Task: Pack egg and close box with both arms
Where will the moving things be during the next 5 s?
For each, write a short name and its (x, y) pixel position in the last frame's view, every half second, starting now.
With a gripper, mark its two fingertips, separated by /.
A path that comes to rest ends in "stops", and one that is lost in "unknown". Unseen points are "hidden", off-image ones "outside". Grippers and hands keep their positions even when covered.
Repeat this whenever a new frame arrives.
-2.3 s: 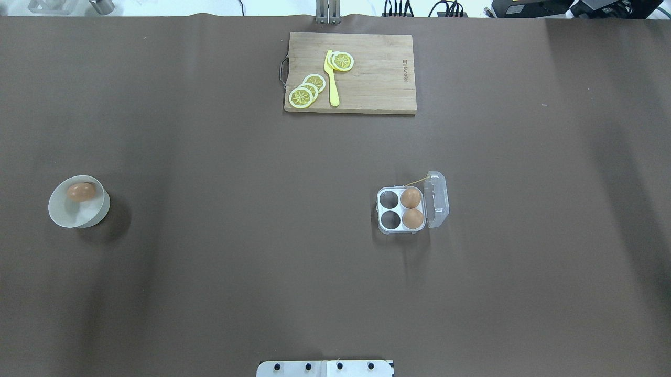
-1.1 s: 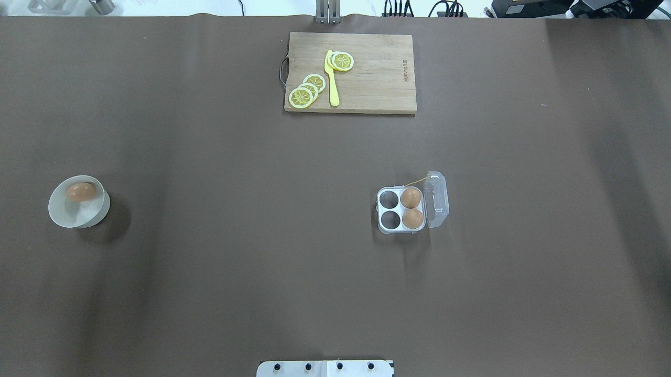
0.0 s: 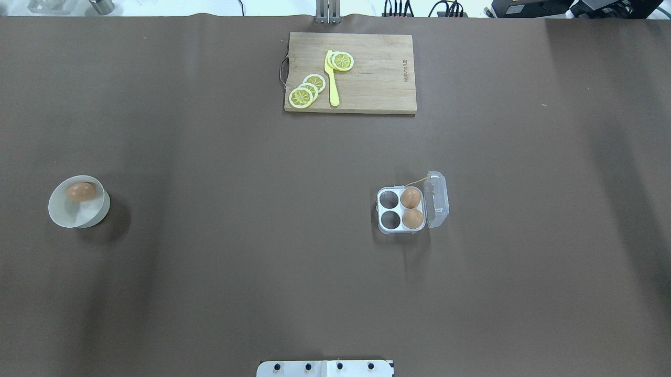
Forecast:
robot's left gripper: outside outside outside/(1, 94) (27, 121)/(68, 122) (28, 155)/(64, 158) (53, 174)/(88, 178) (55, 181)/(87, 185) (58, 187)/(90, 191) (59, 191)/(91, 195) stops

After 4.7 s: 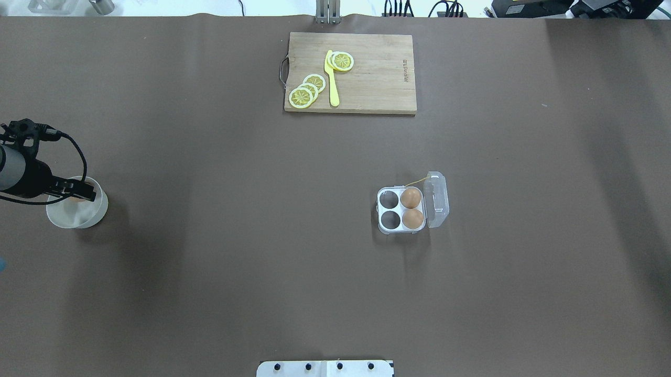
brown egg: (80, 193) (80, 193) hidden (90, 180) stops
white bowl: (77, 202) (77, 202) (76, 202) (85, 190) stops
robot's left gripper: (61, 193)/(93, 197) (64, 194)/(96, 198) (66, 193)/(97, 198) (72, 194)/(94, 197) (69, 200)/(79, 202) (67, 197)/(89, 200) (78, 188)/(103, 192) (73, 183)/(108, 189) (74, 184)/(108, 189) (82, 184)/(107, 188) (81, 183)/(109, 187)

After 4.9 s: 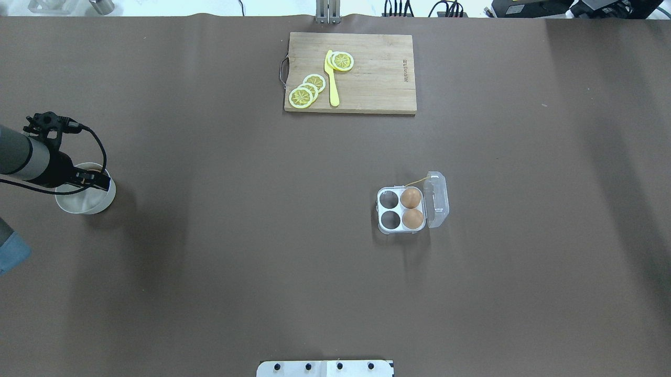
brown egg: (89, 179) hidden hidden hidden hidden (78, 182) (121, 152) (228, 157) (315, 181) (371, 198) (395, 202)
robot's left gripper: (81, 183)/(109, 187) (82, 182)/(109, 186) (84, 182)/(109, 186) (83, 180)/(107, 184) (72, 185)/(97, 189) (64, 188)/(89, 193) (111, 160)/(135, 160) (216, 155)/(241, 149) (311, 194)/(337, 188) (366, 210)/(393, 205) (386, 210)/(412, 205)

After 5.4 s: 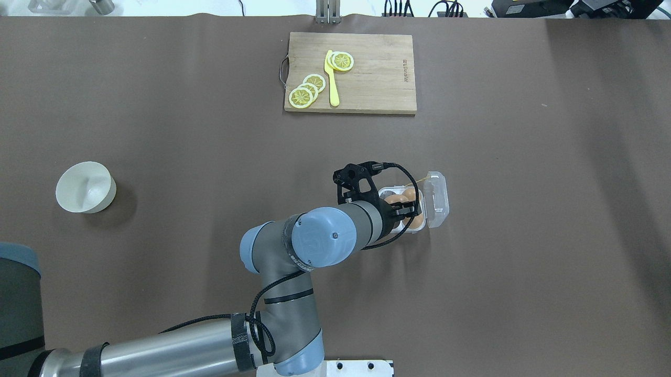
robot's left gripper: (386, 211)/(412, 206) (379, 213)/(417, 205) (373, 200)/(412, 191) (323, 171)/(362, 163) (249, 146)/(293, 136) (221, 134)/(266, 122) (220, 136)/(264, 124) (214, 134)/(257, 121) (210, 131)/(253, 119) (209, 132)/(251, 120) (202, 136)/(244, 124)
robot's right gripper: outside outside outside outside (648, 133)/outside (573, 162)/(573, 162) (510, 178)/(510, 178) (460, 188)/(460, 188) (456, 194)/(456, 194) (439, 200)/(439, 200) (404, 196)/(404, 196)

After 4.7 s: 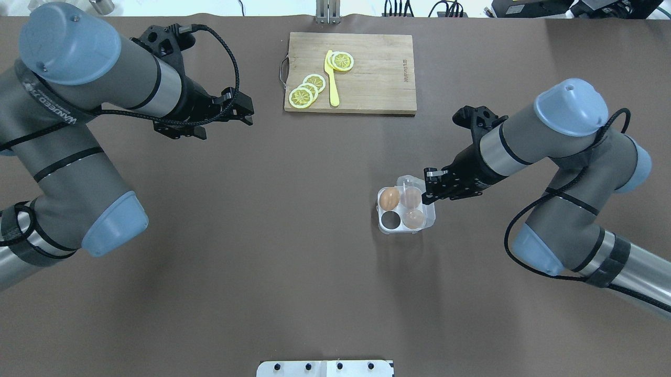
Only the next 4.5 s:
robot's left gripper: (207, 133)/(249, 121) (200, 138)/(241, 126) (188, 137)/(229, 124) (109, 108)/(152, 104) outside/(6, 99) outside outside outside stops
robot's right gripper: (424, 200)/(424, 200) (399, 188)/(399, 188) (423, 136)/(425, 138) (506, 81)/(536, 95) (619, 80)/(663, 83) outside outside stops

